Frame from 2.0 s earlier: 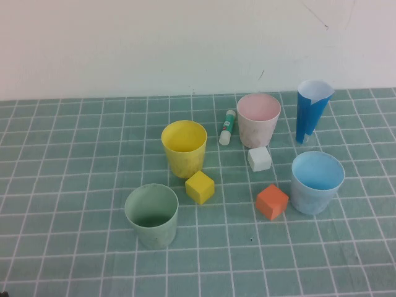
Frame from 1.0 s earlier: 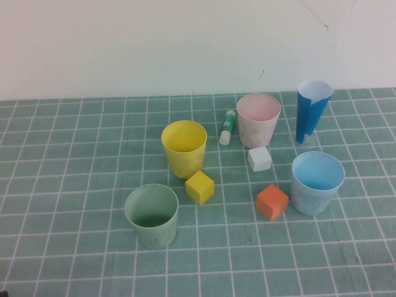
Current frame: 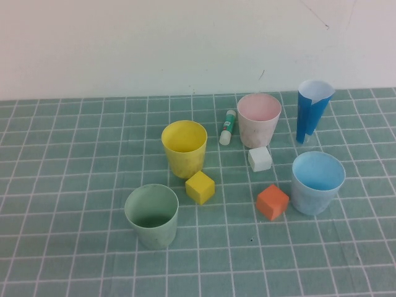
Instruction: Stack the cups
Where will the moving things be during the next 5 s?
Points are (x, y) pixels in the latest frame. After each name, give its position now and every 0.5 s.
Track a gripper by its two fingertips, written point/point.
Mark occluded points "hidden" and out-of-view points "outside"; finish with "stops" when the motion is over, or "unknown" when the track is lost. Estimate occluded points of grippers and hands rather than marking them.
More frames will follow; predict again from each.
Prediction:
green cup: (152, 216) (152, 216) (152, 216) (152, 216) (164, 185) (176, 138) (182, 120) (183, 129) (183, 138) (184, 142) (184, 142)
robot's left gripper: outside outside (50, 158)/(50, 158) (105, 168)/(129, 179) (123, 186)/(126, 187) (132, 82)/(134, 82) (135, 103)/(141, 104) (97, 37)/(100, 38) outside (3, 194)/(4, 194) (0, 213)/(0, 213)
robot's right gripper: outside outside outside outside outside outside outside outside (383, 170)/(383, 170) (323, 168)/(332, 145) (316, 176)/(331, 151)

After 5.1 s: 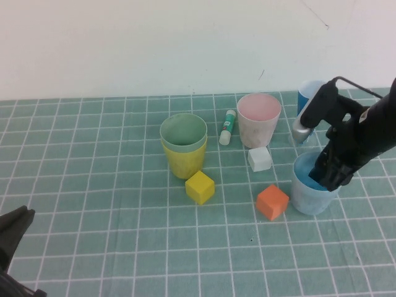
light blue cup: (317, 183) (264, 129) (250, 84) (257, 90) (259, 104) (259, 113) (258, 112) (219, 94) (180, 80) (181, 97) (182, 114)
pink cup: (258, 121) (258, 121) (258, 121) (258, 121) (258, 121) (258, 120) (256, 119) (217, 103) (179, 91) (180, 107) (182, 123)
robot's right gripper: (315, 178)/(327, 159) (268, 117)/(270, 115) (253, 71)/(255, 69) (263, 80)/(265, 78) (261, 91)/(271, 78) (242, 98)/(252, 82) (239, 128)/(244, 121) (213, 57)/(215, 54) (171, 97)/(173, 93) (174, 117)/(176, 112) (174, 77)/(180, 62)

